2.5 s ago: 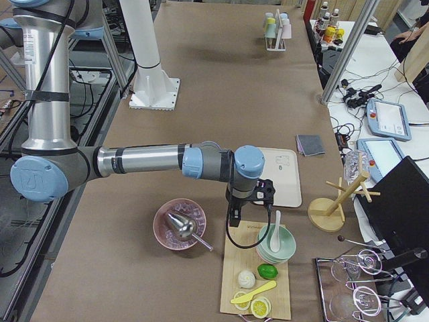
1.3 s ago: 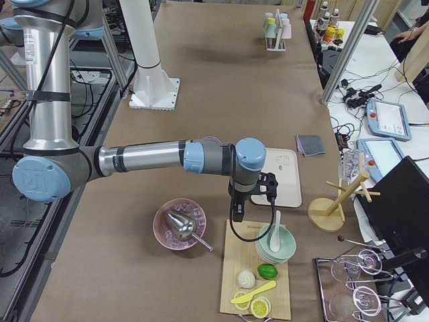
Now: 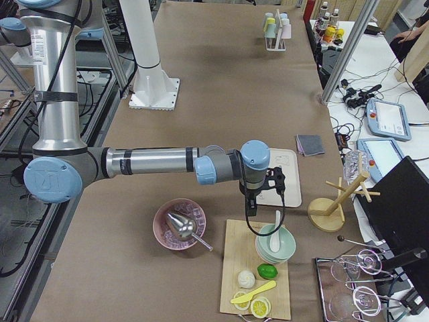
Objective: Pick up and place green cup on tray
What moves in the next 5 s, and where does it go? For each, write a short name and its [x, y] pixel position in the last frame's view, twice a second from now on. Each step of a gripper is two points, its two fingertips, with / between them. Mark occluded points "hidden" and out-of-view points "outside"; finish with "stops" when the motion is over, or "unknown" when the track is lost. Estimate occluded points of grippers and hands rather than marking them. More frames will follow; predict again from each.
robot's left gripper: outside/[256, 6] [272, 8]/[260, 16] [263, 27]/[253, 29] [257, 33]/[249, 32] [257, 36]/[249, 36] [260, 36]/[253, 35] [261, 38]/[255, 37] [263, 36]/[257, 36] [268, 35]/[261, 34] [270, 35]/[263, 35] [272, 36]/[265, 35]
robot's right gripper: [248, 191]/[250, 213] [257, 197]/[258, 219] [264, 183]/[264, 204] [264, 190]/[264, 209] [269, 193]/[269, 212] [269, 191]/[270, 210] [268, 193]/[269, 210] [267, 197]/[268, 211] [267, 201]/[267, 208] [266, 203]/[267, 208] [265, 204]/[266, 209]

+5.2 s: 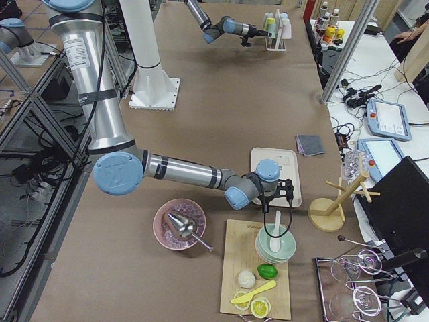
green cup: [271, 30] [271, 30] [271, 30] [271, 30] [271, 30] [272, 29] [272, 29] [273, 27] [274, 24] [275, 21] [277, 17]
cream tray: [276, 177] [277, 172] [278, 164] [278, 147] [277, 130] [275, 113] [272, 98] [257, 94] [249, 93] [248, 95] [248, 97]
robot's left gripper: [272, 36]/[265, 35] [273, 36]/[266, 36] [274, 37]/[267, 36] [275, 37]/[268, 37] [275, 37]/[268, 37] [275, 37]/[269, 36] [275, 36]/[270, 36] [276, 36]/[270, 35] [277, 33]/[272, 32] [279, 29]/[274, 28] [279, 25]/[274, 24]
robot's right gripper: [265, 204]/[266, 208] [267, 202]/[267, 203] [269, 191]/[269, 192] [271, 176]/[271, 178] [270, 156]/[270, 157] [265, 136]/[265, 137] [259, 119]/[259, 120] [243, 112]/[243, 113] [239, 113]/[240, 114] stops

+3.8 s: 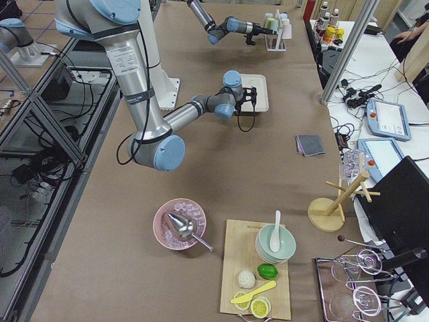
green cup: [273, 26] [275, 22] [276, 19] [276, 18] [273, 21] [271, 24] [268, 30] [264, 43] [258, 64] [253, 75] [251, 80]
robot's left gripper: [277, 34]/[271, 33] [278, 31]/[273, 30] [279, 27]/[274, 25] [279, 23]/[275, 22] [278, 16]/[274, 16] [276, 18]/[272, 21] [272, 27]/[265, 35] [269, 43]/[260, 52] [263, 65]/[253, 73] [259, 75]/[250, 82] [254, 82]/[245, 88]
robot's right gripper: [240, 112]/[240, 113] [240, 115]/[240, 116] [240, 116]/[240, 117] [240, 116]/[240, 117] [240, 116]/[240, 117] [240, 116]/[240, 117] [240, 116]/[240, 117] [241, 108]/[241, 121] [247, 107]/[247, 122] [250, 113]/[250, 128] [251, 130]/[255, 145]

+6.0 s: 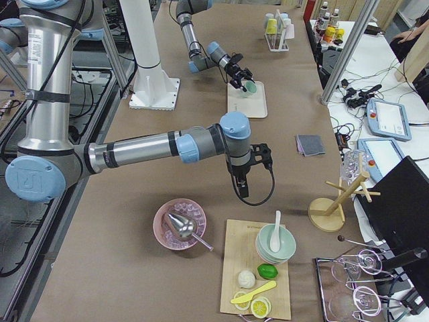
robot's left gripper: [255, 86]/[247, 93] [254, 86]/[246, 93] [254, 86]/[246, 93] [254, 86]/[246, 93] [254, 85]/[245, 93] [256, 78]/[246, 86] [268, 54]/[260, 61] [282, 19]/[277, 25] outside outside outside
robot's right gripper: [239, 176]/[244, 196] [229, 194]/[232, 217] [227, 199]/[228, 222] [226, 201]/[226, 224] [226, 201]/[226, 225] [226, 201]/[226, 224] [226, 201]/[226, 225] [226, 202]/[226, 225] [230, 202]/[230, 225] [238, 206]/[239, 229] [239, 206]/[240, 229]

